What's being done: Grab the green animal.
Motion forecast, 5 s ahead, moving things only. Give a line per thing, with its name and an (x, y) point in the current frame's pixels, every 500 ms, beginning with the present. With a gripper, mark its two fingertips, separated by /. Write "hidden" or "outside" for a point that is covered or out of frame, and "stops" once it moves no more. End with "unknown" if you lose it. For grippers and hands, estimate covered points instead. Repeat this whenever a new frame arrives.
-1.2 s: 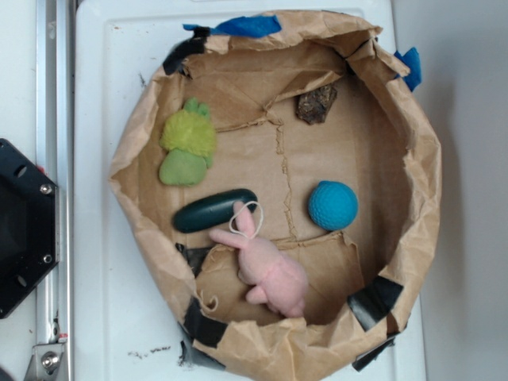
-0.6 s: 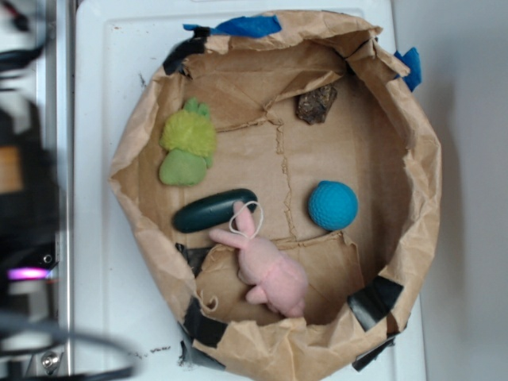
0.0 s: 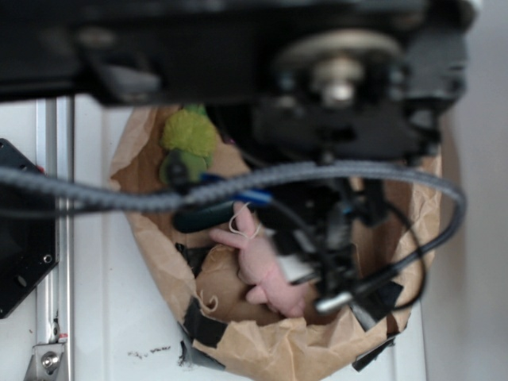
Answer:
robot's right gripper: (255, 132)/(302, 238) (211, 136)/(304, 186) (126, 145)/(241, 163) (126, 145)/(240, 163) (171, 167)/(273, 187) (251, 132)/(336, 148) (265, 127)/(345, 142) (233, 133)/(313, 150) (215, 133)/(294, 151) (208, 134)/(282, 153) (187, 135)/(261, 155)

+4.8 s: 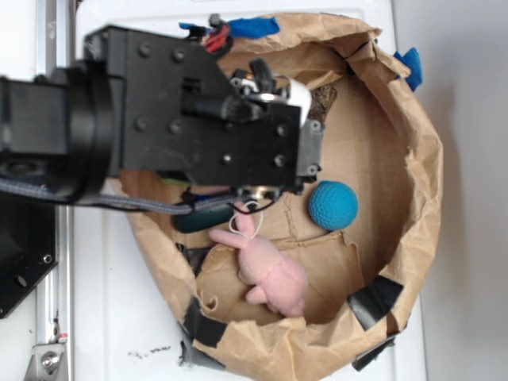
green plush animal: (187, 144) hidden hidden (185, 141) (183, 142) (182, 144) (181, 144) (180, 144) (179, 144) (186, 143) (205, 157)
blue dimpled ball: (333, 206) (333, 206) (333, 206) (333, 205) (333, 205) (335, 203) (346, 192) (353, 166) (350, 168) (351, 168) (354, 167)
robot's right gripper: (194, 137)/(268, 156) (182, 131)/(255, 152) (185, 124)/(255, 144) (183, 116)/(250, 139) (174, 118)/(240, 142) (162, 120)/(231, 148) (159, 121)/(225, 151) (170, 125)/(229, 160) (177, 129)/(218, 152) (186, 123)/(222, 142) (227, 136)/(265, 166)

